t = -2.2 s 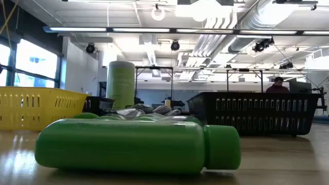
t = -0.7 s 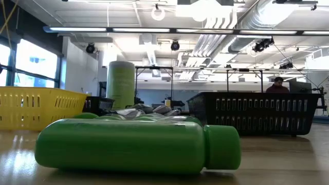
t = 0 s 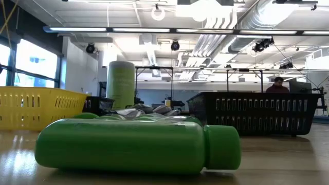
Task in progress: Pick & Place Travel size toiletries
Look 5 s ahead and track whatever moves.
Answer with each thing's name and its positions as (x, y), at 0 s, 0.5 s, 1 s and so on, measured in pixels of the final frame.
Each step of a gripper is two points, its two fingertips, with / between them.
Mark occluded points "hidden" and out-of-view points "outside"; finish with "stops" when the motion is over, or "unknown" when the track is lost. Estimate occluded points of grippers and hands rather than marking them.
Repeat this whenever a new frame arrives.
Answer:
robot's left gripper: outside outside outside outside outside outside outside outside (91, 16)/(90, 16) (92, 12)/(92, 12) (94, 25)/(94, 25)
robot's right gripper: outside outside outside outside outside outside outside outside (256, 6)/(256, 6) (253, 21)/(253, 21) (253, 27)/(253, 27)

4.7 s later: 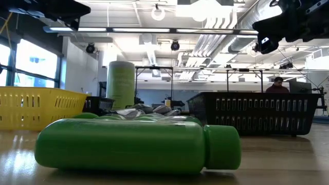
robot's left gripper: (91, 12)/(91, 12) (94, 36)/(94, 36) (93, 42)/(93, 42) (93, 43)/(93, 43) (93, 46)/(93, 46) (94, 42)/(94, 42) (98, 34)/(98, 34) (106, 36)/(106, 36) (126, 49)/(126, 49) (134, 50)/(134, 50) (137, 53)/(137, 53)
robot's right gripper: (254, 25)/(253, 25) (253, 28)/(253, 28) (252, 33)/(252, 33) (252, 32)/(252, 32) (251, 26)/(251, 27) (250, 25)/(250, 25) (247, 27)/(247, 27) stops

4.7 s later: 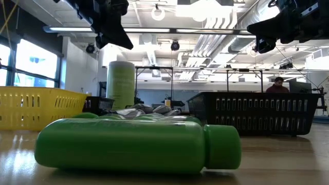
robot's left gripper: (133, 50)/(133, 50) (139, 59)/(139, 59) (136, 70)/(136, 70) (134, 73)/(139, 67) (132, 74)/(140, 65) (131, 77)/(144, 68) (131, 87)/(144, 80) (139, 101)/(151, 96) (139, 102)/(150, 99) (136, 107)/(148, 105) (129, 114)/(143, 113)

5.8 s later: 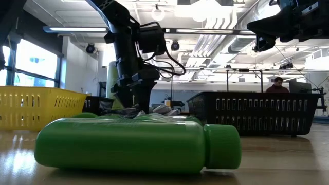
dark grey toiletry tube: (138, 110) (137, 110) (134, 110) (131, 110) (130, 110) (135, 104) (150, 80) (139, 70) (121, 65) (105, 68) (90, 81)
robot's left gripper: (132, 116)/(145, 115) (128, 124)/(142, 124) (129, 123)/(142, 123) (131, 123)/(140, 123) (132, 123)/(140, 123) (136, 116)/(144, 114) (156, 87)/(163, 83) (150, 77)/(155, 73) (132, 70)/(135, 68) (106, 76)/(108, 75) (84, 95)/(84, 94)

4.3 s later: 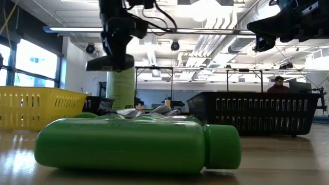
dark grey toiletry tube: (111, 63) (96, 76) (82, 89) (80, 91) (80, 91) hidden hidden hidden hidden hidden hidden
robot's left gripper: (117, 71)/(120, 70) (92, 86)/(93, 85) (86, 101)/(87, 100) (87, 101)/(88, 100) (87, 101)/(88, 100) (87, 101)/(88, 100) (92, 100)/(92, 98) (122, 72)/(122, 69) (151, 46)/(154, 41) (159, 40)/(162, 35) (158, 47)/(164, 38)

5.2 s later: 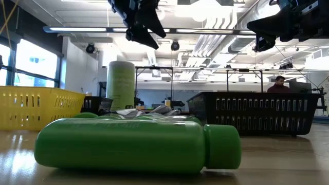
robot's left gripper: (158, 49)/(165, 38) (157, 50)/(165, 37) (155, 51)/(165, 37) (150, 57)/(162, 41) (145, 63)/(158, 46) (135, 91)/(149, 81) (132, 101)/(146, 92) (133, 116)/(147, 107) (134, 116)/(145, 108) (136, 114)/(142, 111) (137, 114)/(140, 112)

